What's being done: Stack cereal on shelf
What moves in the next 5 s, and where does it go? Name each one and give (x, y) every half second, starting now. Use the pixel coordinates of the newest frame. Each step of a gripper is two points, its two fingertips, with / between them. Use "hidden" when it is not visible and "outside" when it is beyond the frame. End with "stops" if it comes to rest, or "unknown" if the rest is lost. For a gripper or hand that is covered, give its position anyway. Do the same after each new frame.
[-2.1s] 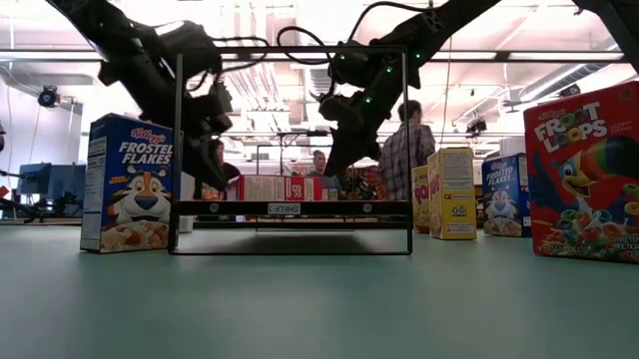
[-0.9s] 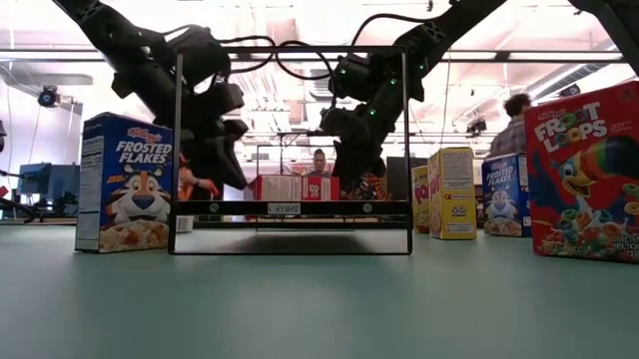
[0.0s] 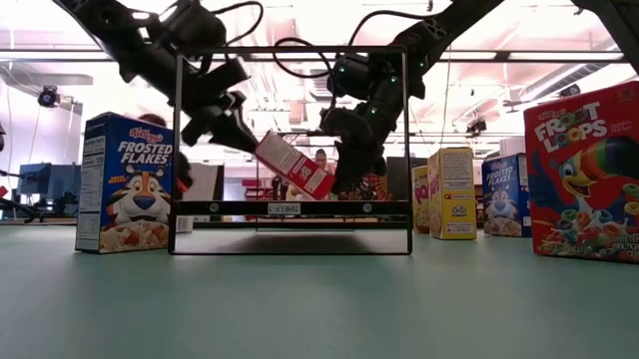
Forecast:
robot's left gripper: (263, 151)/(263, 151) (279, 124)/(279, 124) (279, 140)/(279, 140) (272, 140)/(272, 140) (265, 126)/(265, 126) (232, 87)/(232, 87) (206, 74)/(206, 74) (206, 70)/(206, 70) (212, 76)/(212, 76) (237, 104)/(237, 104) (268, 135)/(268, 135)
robot's right gripper: (329, 191)/(329, 191) (323, 187)/(323, 187) (322, 181)/(322, 181) (329, 162)/(329, 162) (330, 133)/(330, 133) (295, 72)/(295, 72) (288, 73)/(288, 73) (294, 125)/(294, 125) (299, 140)/(299, 140) (308, 148)/(308, 148) (325, 162)/(325, 162)

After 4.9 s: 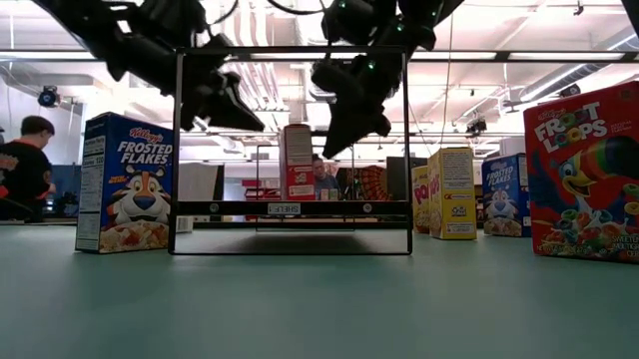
robot's left gripper: (264, 129)/(264, 129) (282, 157)/(282, 157) (279, 161)/(279, 161) (284, 168)/(284, 168) (291, 161)/(291, 161) (286, 168)/(286, 168) (282, 173)/(282, 173) (282, 174)/(282, 174) (292, 161)/(292, 161) stops
robot's right gripper: (325, 159)/(325, 159) (315, 162)/(315, 162) (314, 161)/(314, 161) (322, 160)/(322, 160) (334, 134)/(334, 134) (357, 130)/(357, 130) (369, 129)/(369, 129) (366, 123)/(366, 123) (366, 122)/(366, 122) (349, 96)/(352, 101) (318, 94)/(341, 112)

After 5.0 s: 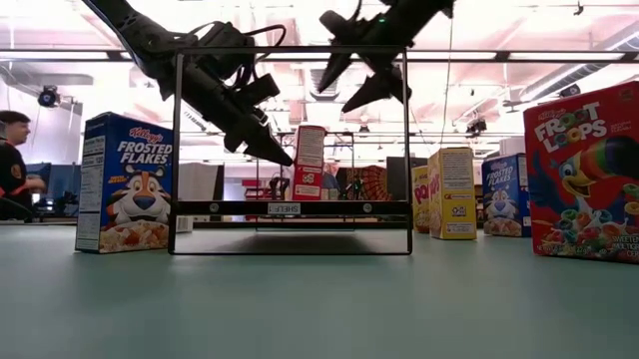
red Froot Loops cereal box: (309, 165) (307, 165) (309, 165) (311, 165) (323, 166) (338, 169) stops
robot's left gripper: (291, 163)/(291, 163) (288, 166)/(288, 166) (290, 164)/(290, 164) (286, 158)/(286, 158) (266, 131)/(266, 131) (245, 104)/(245, 104) stops
robot's right gripper: (318, 94)/(341, 112) (291, 120)/(318, 136) (291, 140)/(317, 151) (297, 141)/(314, 149) (310, 143)/(325, 147) (331, 149)/(346, 153) (330, 154)/(346, 159) (322, 150)/(349, 157) (323, 134)/(353, 142) (360, 131)/(379, 134) (370, 156)/(370, 156)

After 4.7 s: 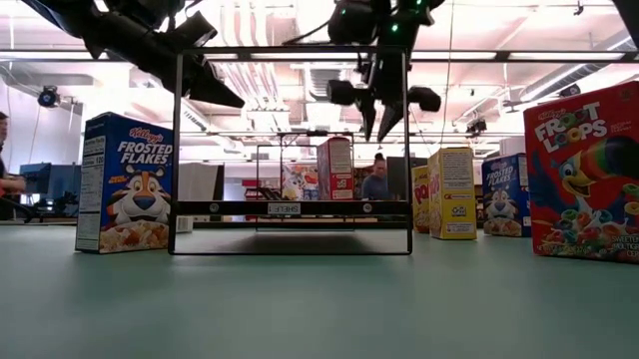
robot's left gripper: (243, 105)/(243, 105) (245, 102)/(245, 102) (250, 92)/(250, 92) (288, 115)/(288, 115) (308, 158)/(308, 158) (318, 168)/(318, 168) (319, 166)/(319, 166) (320, 164)/(320, 164) (306, 157)/(306, 157) (282, 98)/(282, 98) (189, 91)/(189, 91)
robot's right gripper: (369, 143)/(377, 143) (369, 148)/(369, 148) (367, 166)/(367, 166) (365, 151)/(365, 151) (357, 158)/(357, 158) (352, 166)/(352, 166) (349, 163)/(349, 163) (349, 164)/(349, 164) (362, 144)/(362, 144) (366, 114)/(366, 114) (366, 104)/(366, 104)

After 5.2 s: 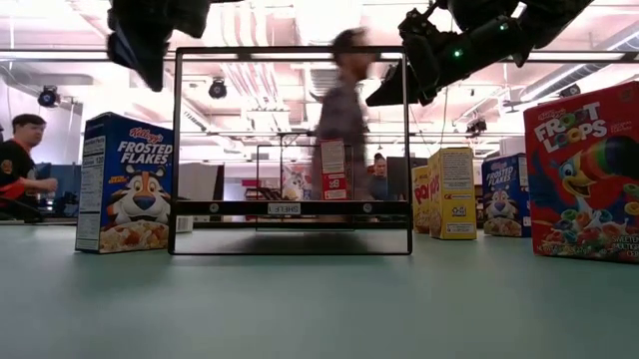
blue Frosted Flakes cereal box: (125, 183) (125, 183) (125, 183) (123, 182) (122, 182) (125, 170) (164, 126) (238, 84) (281, 110) (298, 122) (309, 130)
robot's left gripper: (157, 92)/(157, 92) (129, 109)/(143, 94) (115, 133)/(136, 119) (102, 149)/(118, 139) (105, 148)/(113, 140) (100, 142)/(104, 135) (148, 78)/(148, 71) (228, 60)/(216, 59) (276, 87)/(261, 87) (300, 103)/(285, 104) (304, 108)/(291, 109)
robot's right gripper: (366, 103)/(366, 103) (366, 103)/(366, 103) (366, 105)/(366, 105) (366, 105)/(366, 105) (366, 105)/(366, 105) (366, 105)/(366, 105) (366, 105)/(366, 105) (369, 108)/(369, 108) (375, 112)/(375, 112) stops

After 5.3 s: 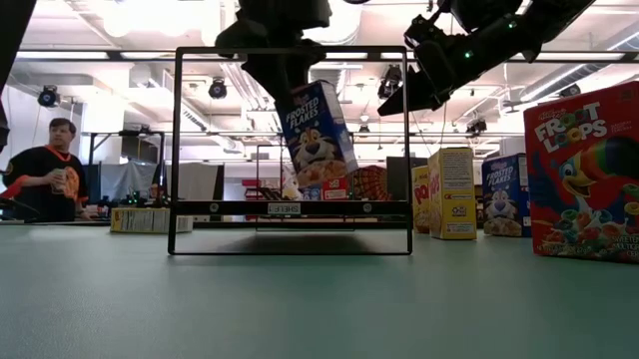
blue Frosted Flakes cereal box: (316, 136) (299, 160) (300, 160) (300, 160) (300, 160) (300, 160) (301, 160) (315, 158) (326, 158) (335, 160) (342, 161)
robot's left gripper: (304, 109)/(290, 110) (310, 108)/(292, 109) (293, 71)/(280, 67) (267, 76)/(259, 70) (257, 115)/(254, 113) (272, 137)/(272, 137) (275, 156)/(275, 156) (299, 168)/(299, 168) (315, 165)/(315, 165) (322, 169)/(322, 169) (321, 169)/(321, 169)
robot's right gripper: (378, 113)/(378, 113) (378, 113)/(378, 113) (378, 113)/(378, 113) (377, 112)/(377, 112) (371, 121)/(371, 121) (345, 134)/(345, 134) (327, 142)/(327, 142) (326, 143)/(326, 143) (345, 155)/(345, 155) (349, 151)/(349, 151) (354, 156)/(354, 156)

